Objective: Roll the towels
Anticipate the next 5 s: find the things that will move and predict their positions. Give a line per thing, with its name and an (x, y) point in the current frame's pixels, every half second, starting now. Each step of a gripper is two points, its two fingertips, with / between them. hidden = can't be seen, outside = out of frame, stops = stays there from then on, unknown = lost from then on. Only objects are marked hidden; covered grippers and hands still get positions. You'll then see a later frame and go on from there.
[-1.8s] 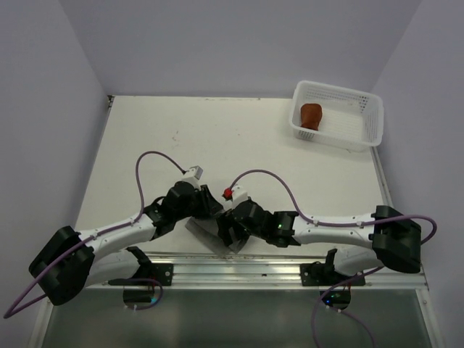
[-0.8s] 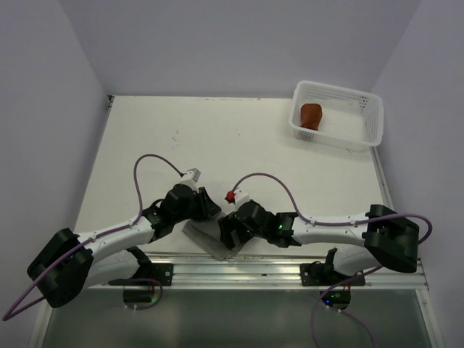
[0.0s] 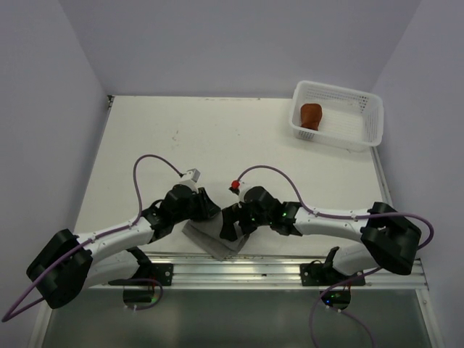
grey towel: (216, 233) (216, 234) (215, 234) (221, 227) (226, 222) (228, 222) (228, 223) (228, 225) (227, 226) stops
robot's left gripper: (215, 209)/(220, 209) (215, 210)/(219, 209) (215, 210)/(219, 209) (218, 196)/(223, 196) (221, 193)/(227, 193) (218, 201)/(223, 201) (214, 208)/(218, 208) (212, 209)/(217, 209) (210, 211)/(215, 211) stops
robot's right gripper: (221, 235)/(238, 225) (222, 236)/(237, 228) (224, 238)/(231, 232) (233, 230)/(241, 224) (235, 229)/(245, 222) (231, 235)/(242, 227) (224, 244)/(241, 228) (222, 235)/(244, 220) (220, 233)/(240, 220) (216, 233)/(235, 220) (213, 236)/(232, 224)

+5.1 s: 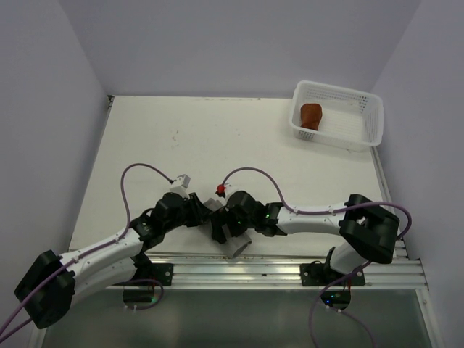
grey towel: (225, 228) (225, 228) (226, 224) (251, 168) (299, 106) (312, 106) (324, 109) (330, 107) (337, 113) (337, 115) (335, 117)
robot's left gripper: (209, 214)/(213, 213) (209, 214)/(214, 213) (205, 197)/(213, 195) (196, 150)/(207, 149) (184, 158)/(195, 158) (183, 161)/(194, 161) (184, 162)/(194, 162) (184, 162)/(194, 162) (185, 164)/(195, 163) (186, 165)/(196, 164) (188, 166)/(198, 166)
robot's right gripper: (213, 237)/(231, 225) (215, 239)/(231, 228) (218, 235)/(227, 229) (240, 177)/(249, 176) (294, 109)/(304, 111) (311, 110)/(322, 111) (324, 113)/(333, 115) (331, 111)/(340, 114) (336, 117)/(344, 121) (332, 119)/(340, 123) (327, 119)/(344, 128)

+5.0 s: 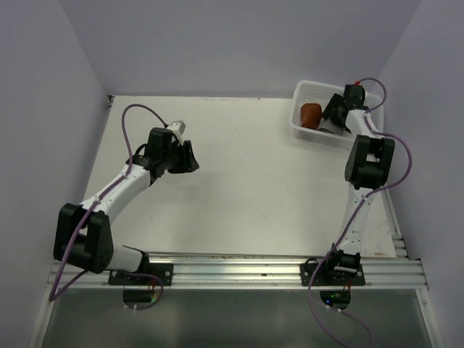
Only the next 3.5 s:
robot's left gripper: (188, 166)/(198, 166) (189, 167)/(199, 166) (189, 166)/(199, 166) (190, 167)/(200, 166) (190, 167)/(201, 166) (190, 166)/(201, 165) (166, 152)/(190, 152) (150, 159)/(176, 157)
robot's right gripper: (326, 119)/(345, 128) (325, 122)/(343, 133) (328, 115)/(345, 126) (328, 115)/(347, 125) (328, 108)/(349, 116) (305, 107)/(329, 110) (260, 123)/(285, 121) (282, 165)/(309, 164)

